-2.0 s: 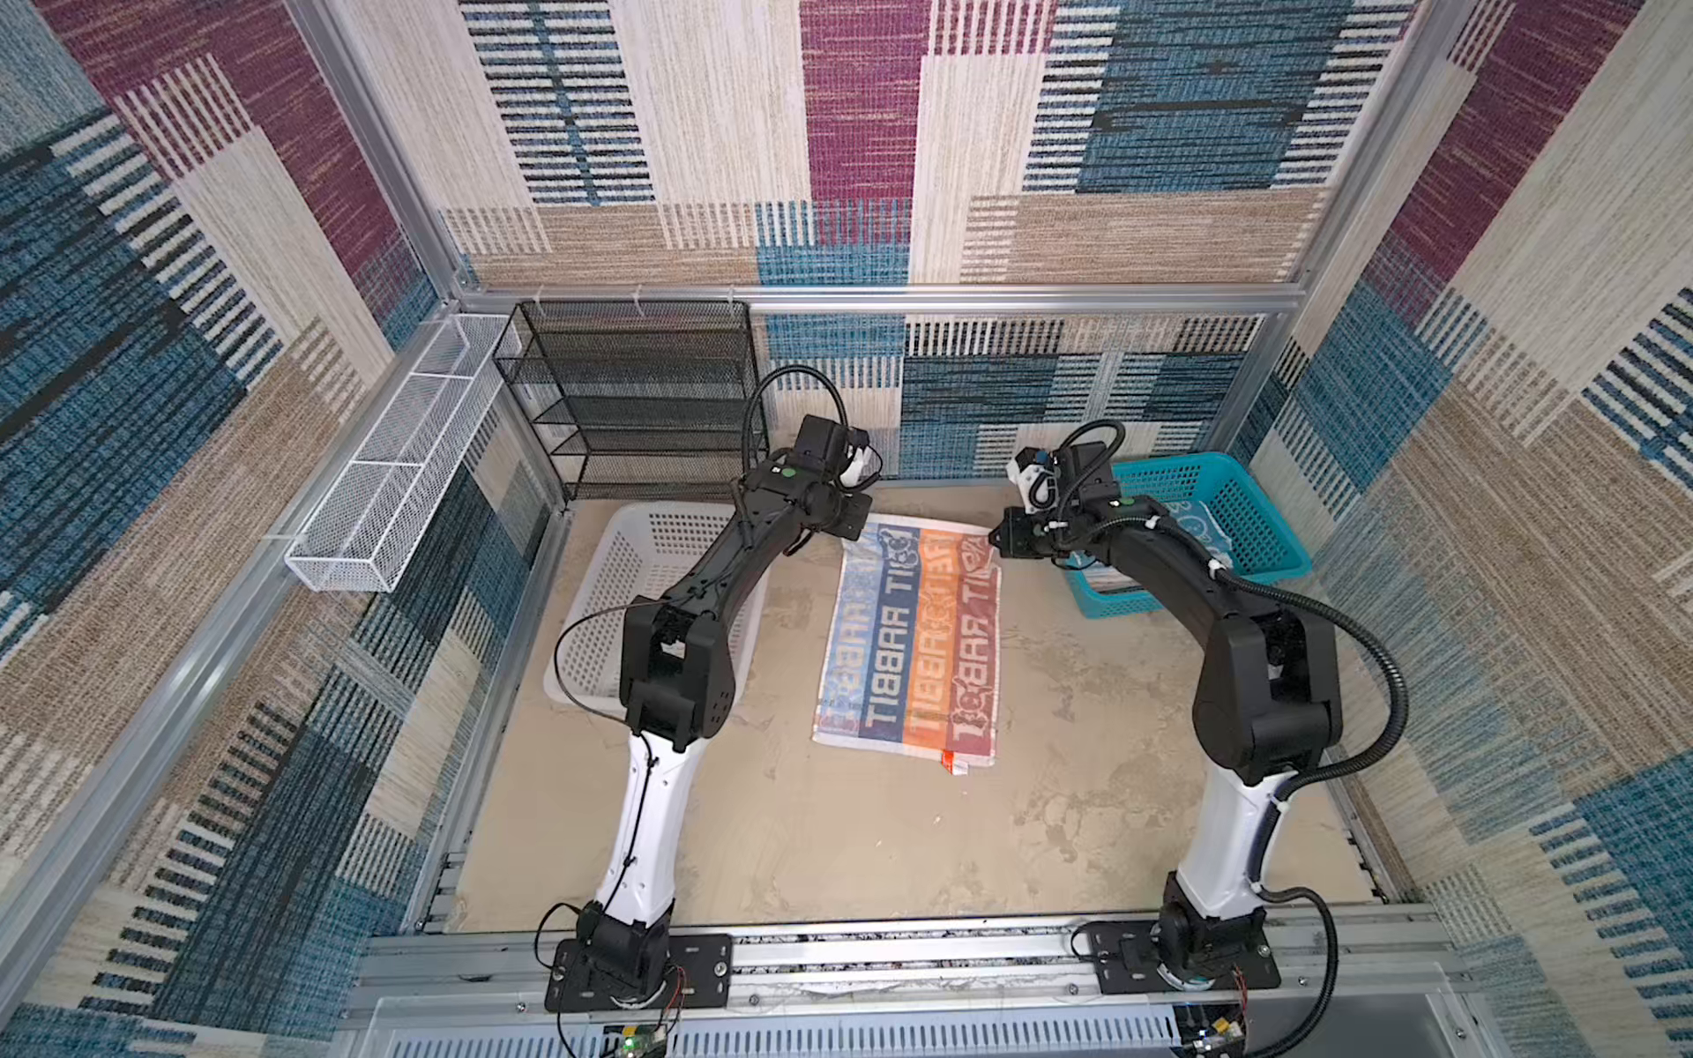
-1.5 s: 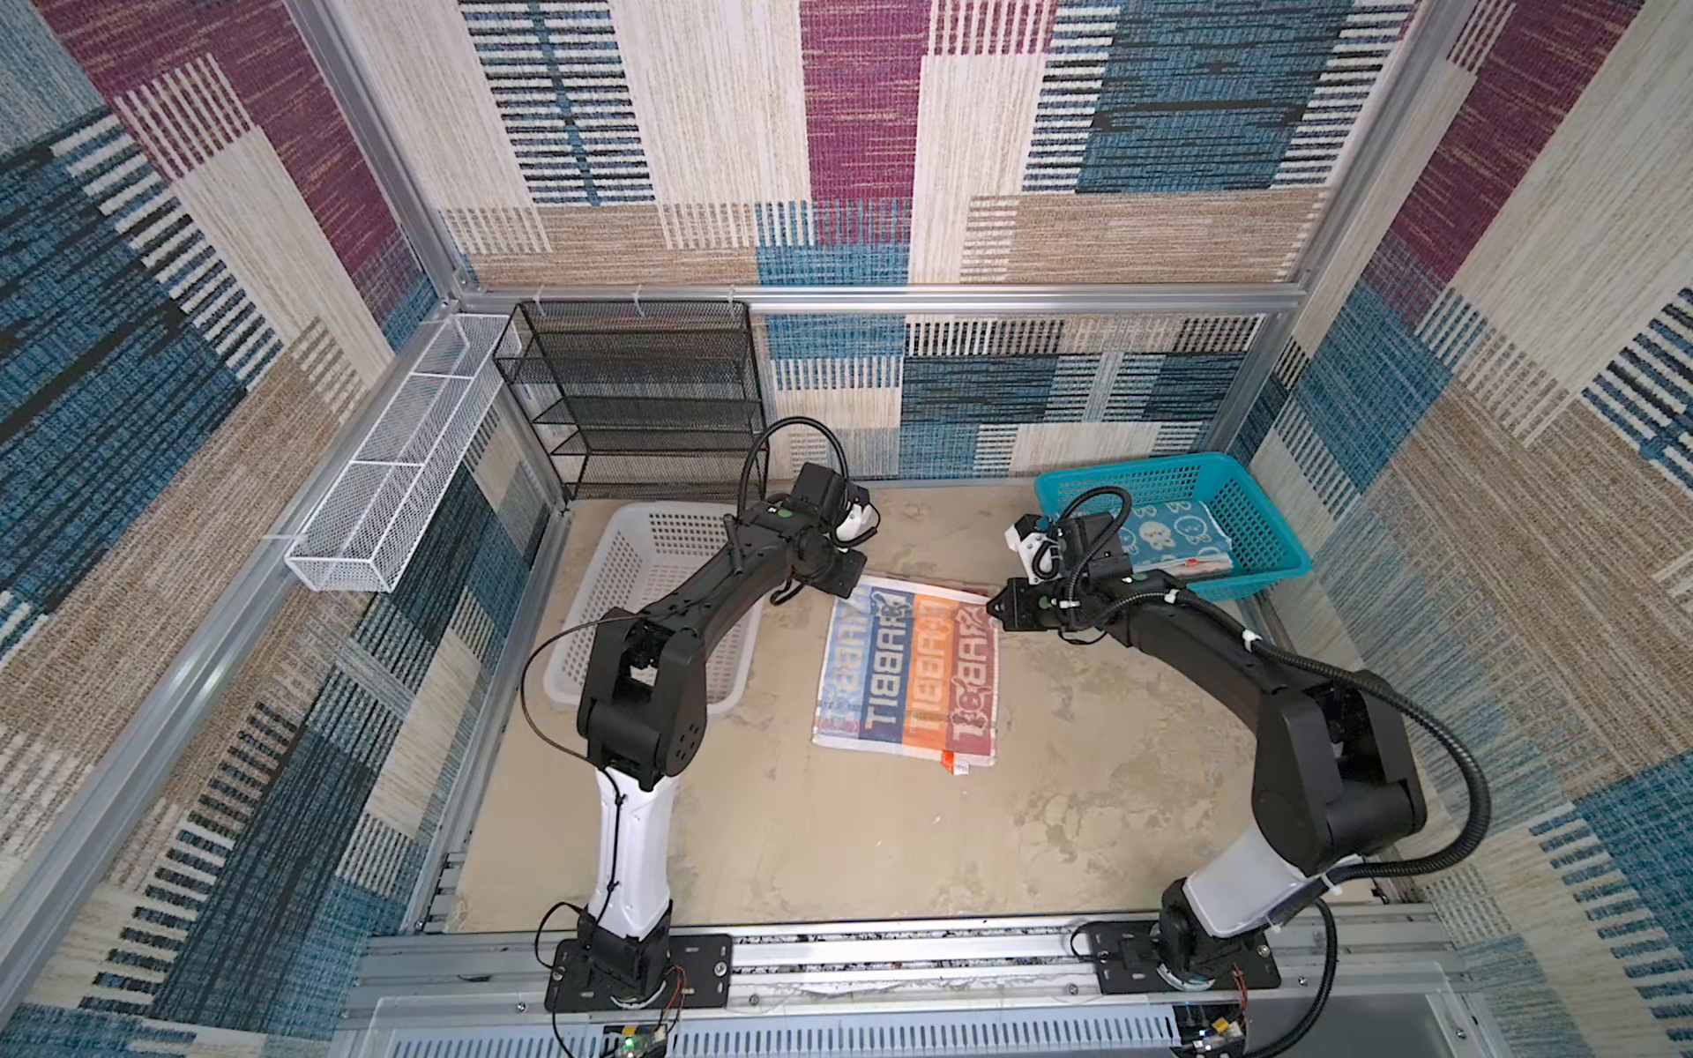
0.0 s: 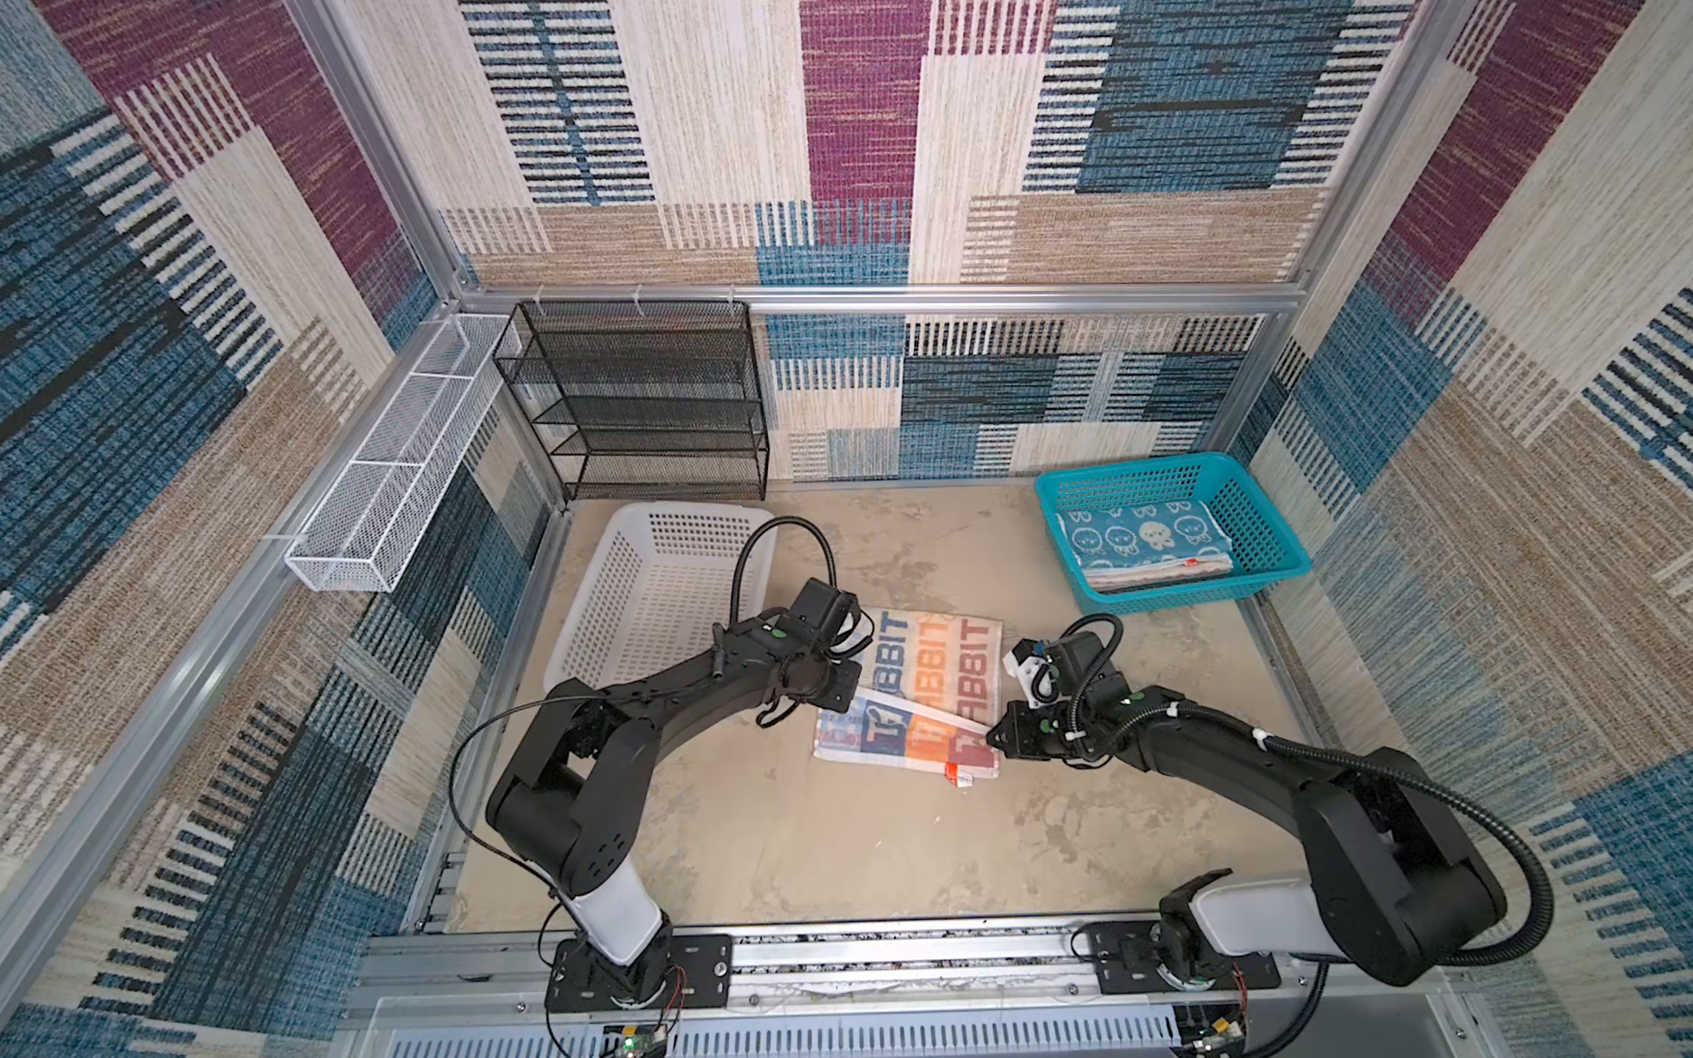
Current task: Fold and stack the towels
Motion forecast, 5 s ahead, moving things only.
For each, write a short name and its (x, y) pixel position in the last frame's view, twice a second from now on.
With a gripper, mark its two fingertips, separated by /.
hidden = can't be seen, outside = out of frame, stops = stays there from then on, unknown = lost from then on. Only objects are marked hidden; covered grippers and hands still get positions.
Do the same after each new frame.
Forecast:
robot's left gripper: (835, 686)/(838, 687) (837, 666)/(840, 667) (844, 686)/(847, 686) (842, 700)/(850, 702) (825, 698)/(887, 714) (856, 658)/(915, 656) (848, 732)/(904, 722) (849, 597)/(902, 580) (843, 616)/(889, 591) (830, 606)/(877, 583) (812, 591)/(871, 589)
robot's right gripper: (990, 739)/(992, 739) (989, 685)/(991, 685) (1003, 709)/(1006, 709) (999, 713)/(1007, 713) (986, 716)/(1020, 715) (943, 697)/(991, 704) (946, 732)/(991, 743) (950, 598)/(992, 615) (928, 586)/(963, 607) (939, 572)/(978, 589) (968, 597)/(1007, 602)

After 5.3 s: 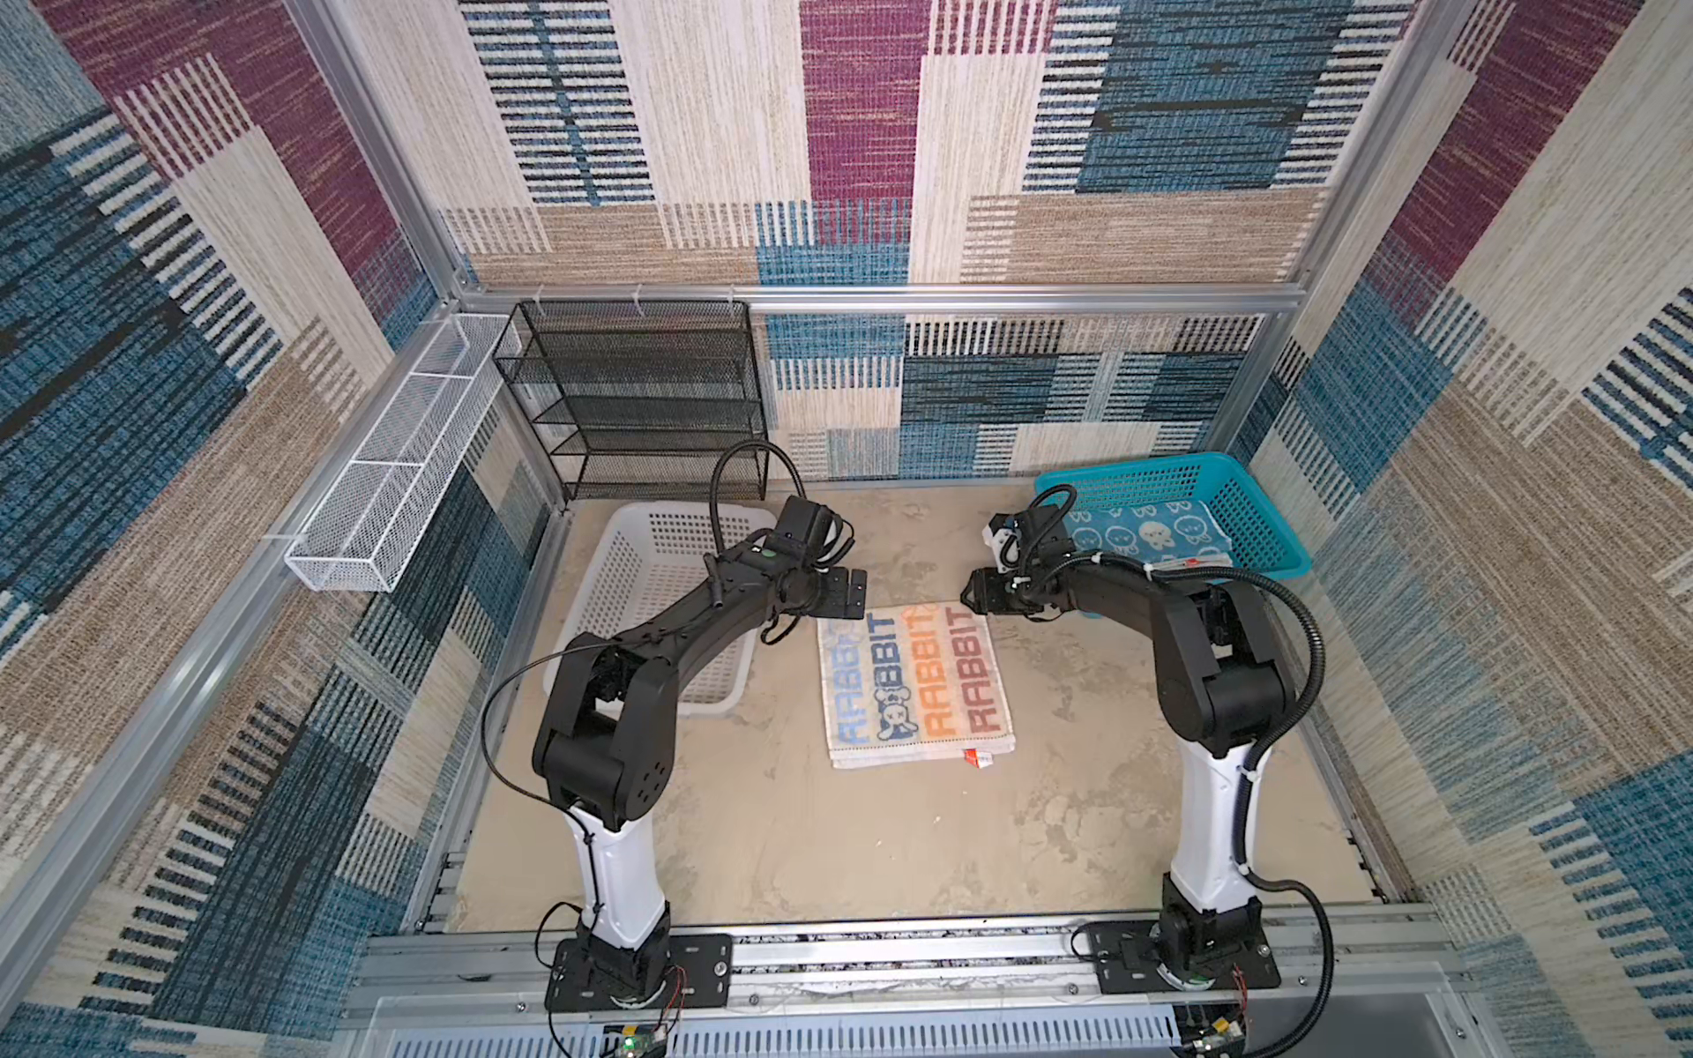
RABBIT-print towel: (915, 685) (915, 685) (915, 685) (915, 685) (915, 685) (915, 683) (915, 686) (913, 712) (913, 725) stops
robot's left gripper: (800, 596)/(861, 599) (800, 600)/(860, 605) (804, 613)/(858, 615) (816, 616)/(853, 617) (824, 615)/(840, 616) (832, 615)/(833, 615) (834, 612)/(835, 612) (830, 679)/(831, 679) (826, 689)/(827, 689) (825, 713)/(826, 713) (829, 717)/(830, 717)
robot's right gripper: (963, 599)/(990, 600) (973, 601)/(986, 601) (980, 605)/(982, 605) (982, 606)/(983, 607) (982, 607)/(983, 607) (984, 606)/(986, 606) (995, 609)/(997, 609) (1000, 674)/(1002, 674) (1000, 696)/(1002, 697) (1003, 712)/(1005, 712) (1004, 710)/(1006, 710)

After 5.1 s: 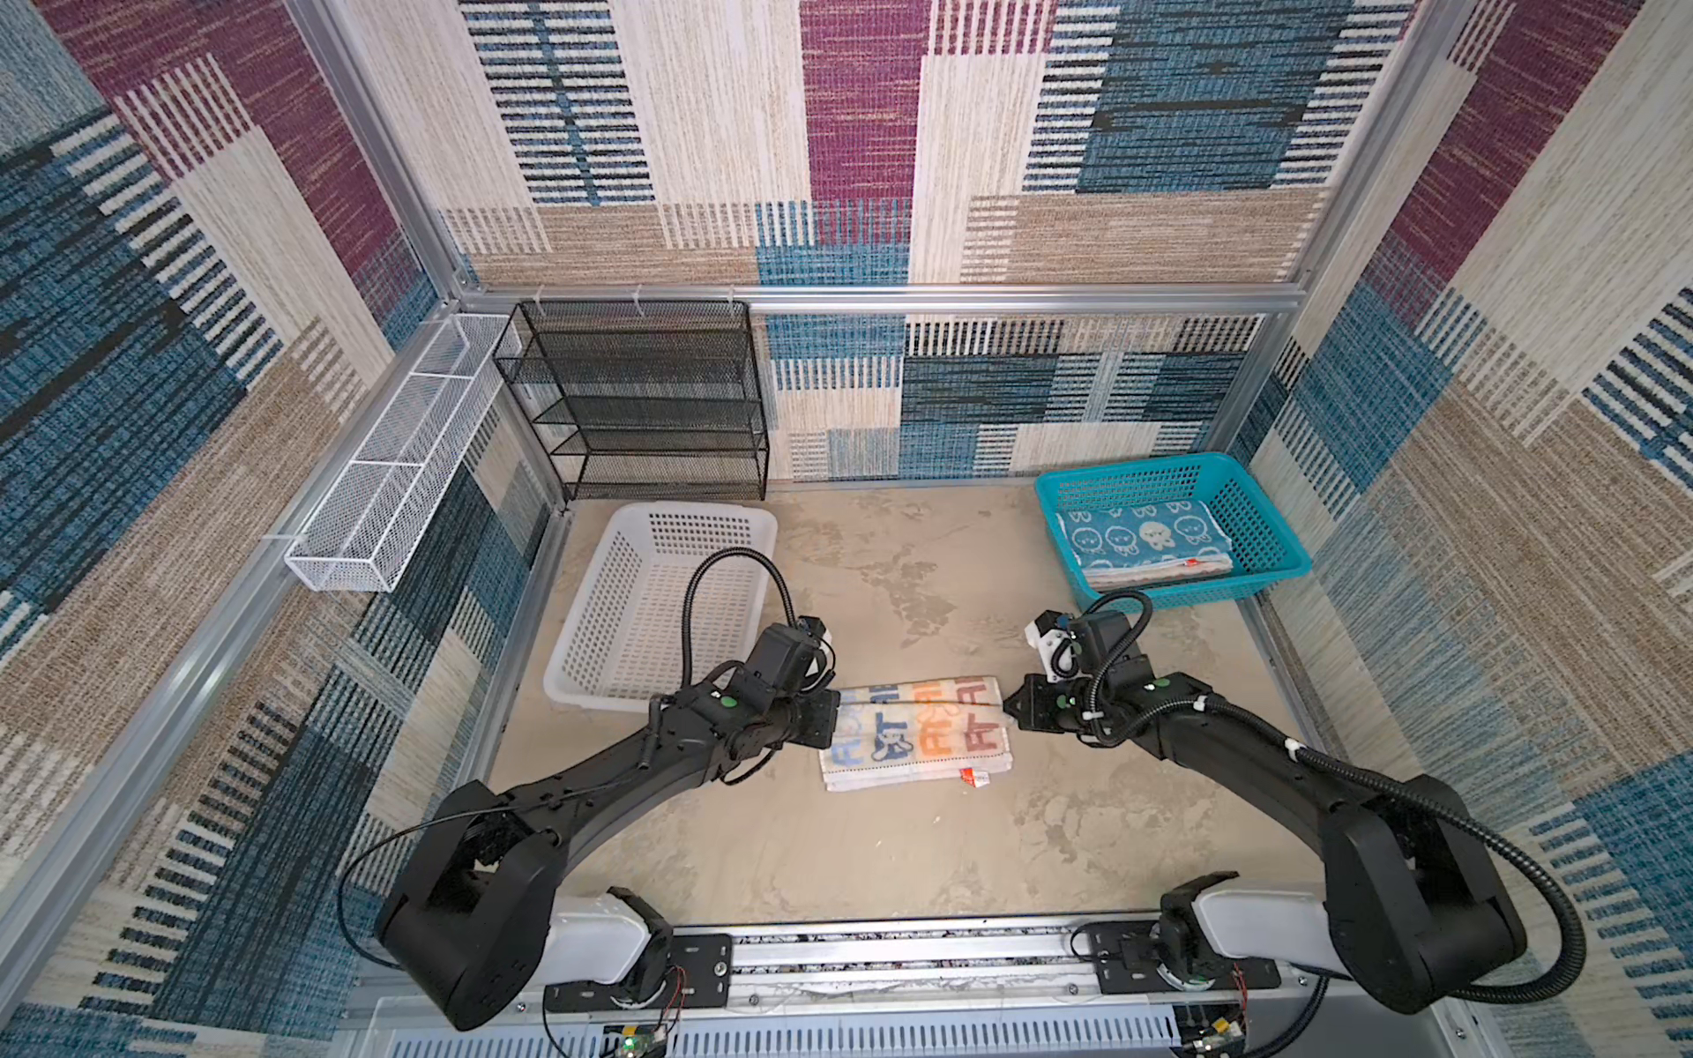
RABBIT-print towel: (915, 730) (918, 738) (918, 738) (918, 738) (921, 738) (925, 737) (928, 737) (928, 736) (961, 620) (1022, 556) (1069, 533)
robot's left gripper: (827, 712)/(829, 712) (828, 753)/(830, 753) (816, 723)/(875, 734) (833, 766)/(889, 765) (854, 717)/(910, 718) (888, 745)/(943, 746) (893, 747)/(945, 750) (893, 746)/(944, 749) (900, 649)/(957, 647) (932, 574)/(988, 573) (949, 548)/(1004, 547)
robot's right gripper: (1005, 706)/(1006, 706) (1007, 741)/(1009, 741) (979, 699)/(1019, 706) (952, 733)/(992, 747) (964, 695)/(1012, 705) (973, 716)/(1014, 723) (974, 733)/(1004, 737) (983, 738)/(987, 739) (1001, 585)/(1005, 585) (1073, 525)/(1078, 524) (1121, 502)/(1126, 500)

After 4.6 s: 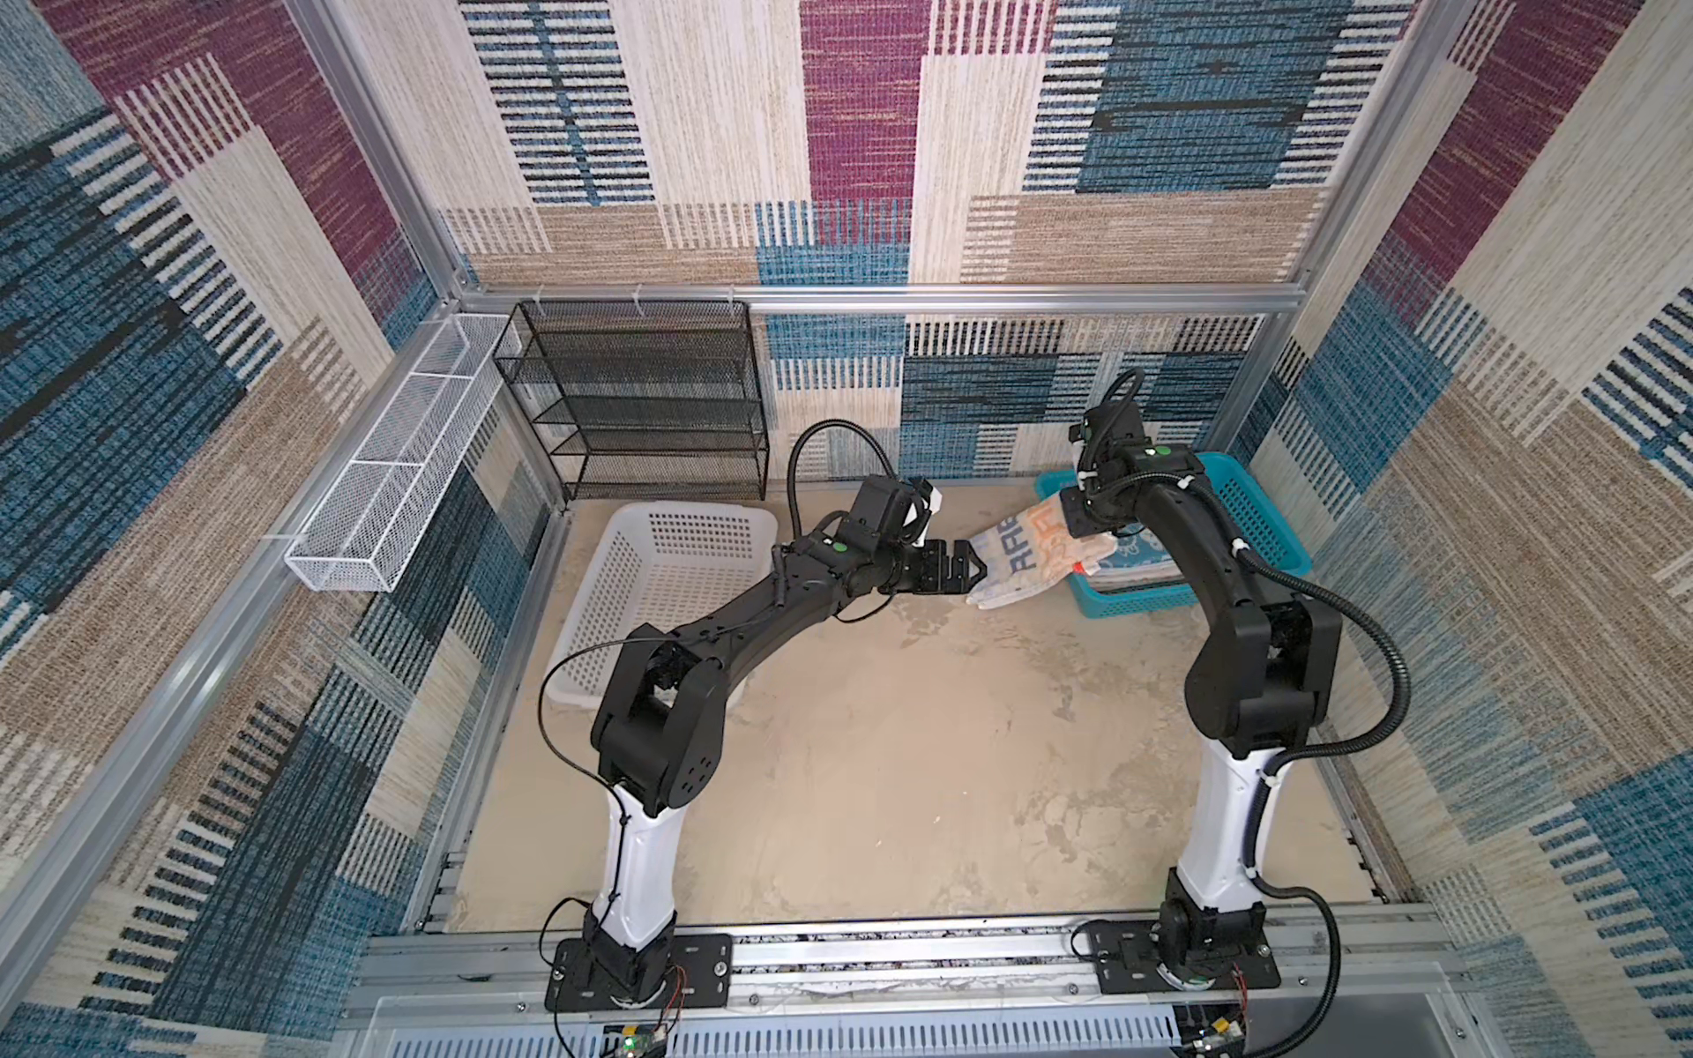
RABBIT-print towel: (1040, 548) (1079, 528) (1112, 526) (1143, 539) stops
white plastic basket: (661, 606) (661, 606) (661, 606) (661, 606) (661, 606) (661, 606) (661, 606) (661, 606) (742, 606) (848, 601) (862, 600)
robot's left gripper: (932, 573)/(987, 571) (952, 547)/(1007, 546) (954, 550)/(1009, 550) (953, 559)/(1007, 559) (951, 565)/(1005, 565) (933, 546)/(991, 551) (772, 568)/(837, 570) (736, 621)/(801, 621) (819, 611)/(879, 613) (934, 591)/(993, 596) (868, 545)/(935, 563)
robot's right gripper: (1090, 516)/(1095, 515) (1139, 499)/(1143, 497) (1169, 512)/(1174, 510) (1178, 516)/(1182, 514) (1207, 508)/(1211, 507) (1176, 504)/(1240, 490) (1129, 463)/(1200, 451) (997, 529)/(1051, 516) (979, 554)/(1033, 542) (1041, 541)/(1104, 539) (1064, 566)/(1130, 572)

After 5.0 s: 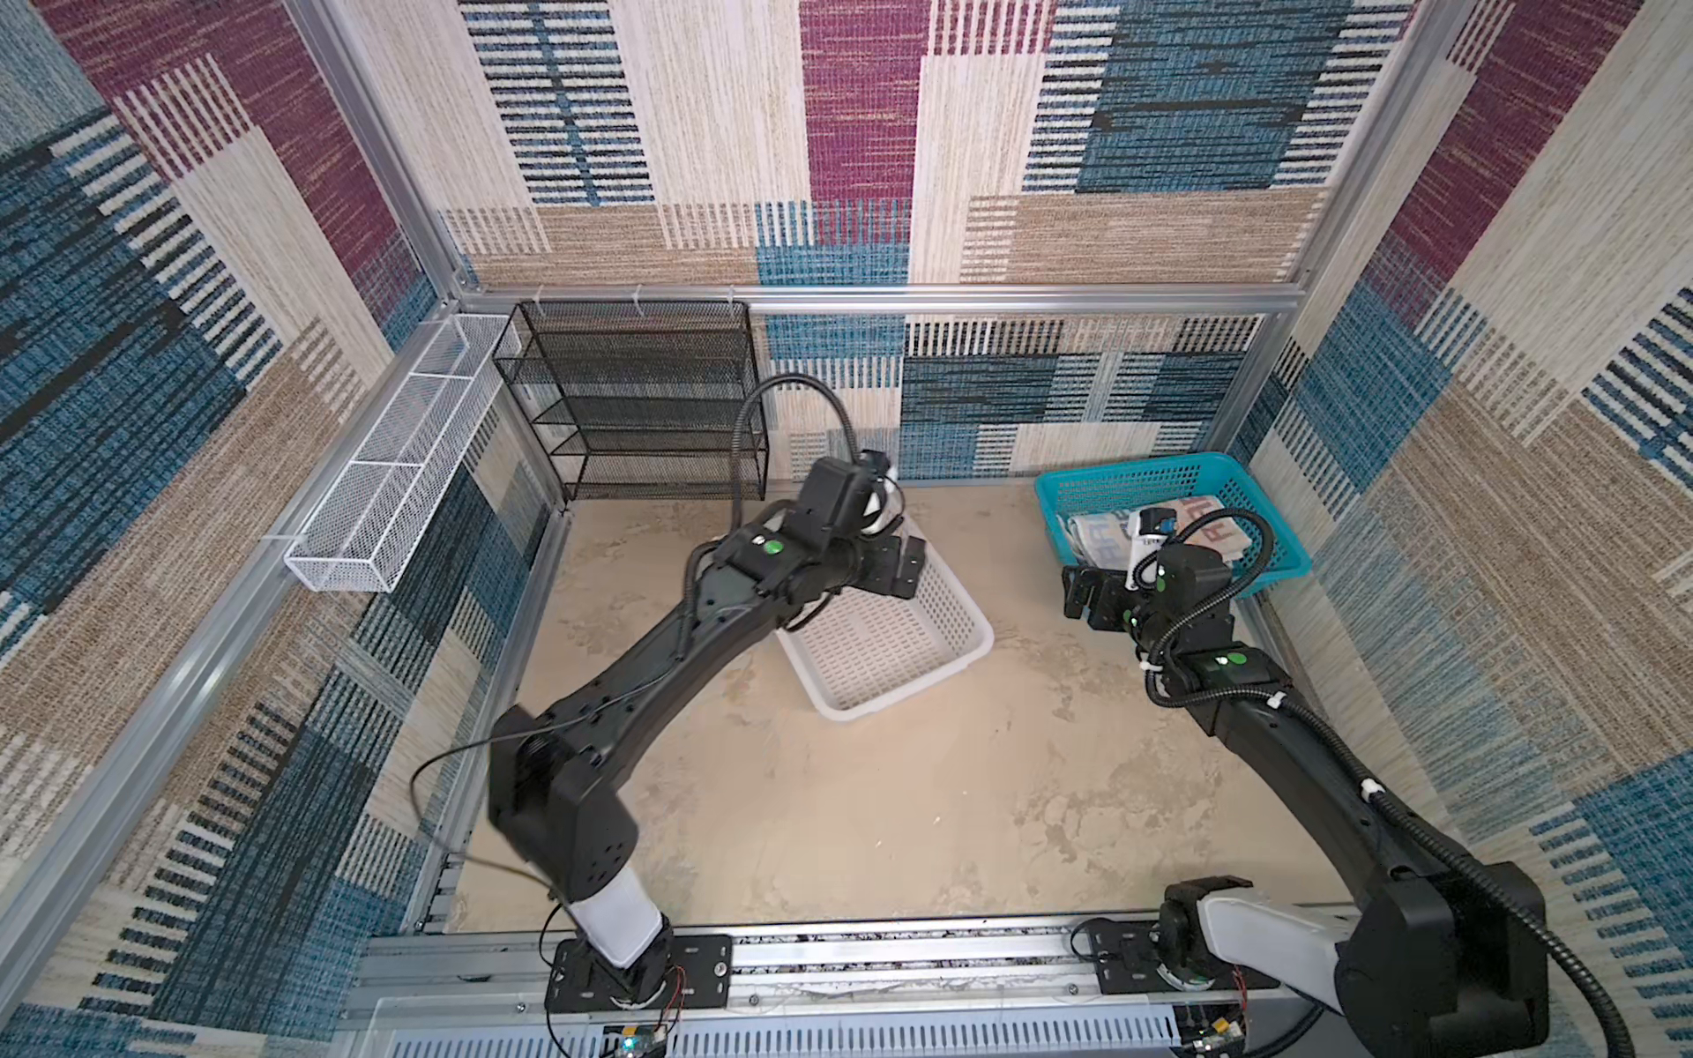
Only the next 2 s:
robot's left gripper: (847, 542)/(916, 559) (601, 670)/(678, 654) (603, 674)/(673, 658) (619, 644)/(684, 633) (630, 636)/(695, 629)
robot's right gripper: (1068, 571)/(1135, 577) (1118, 634)/(1192, 648) (1128, 635)/(1202, 650) (1114, 620)/(1186, 625) (1093, 610)/(1160, 609)

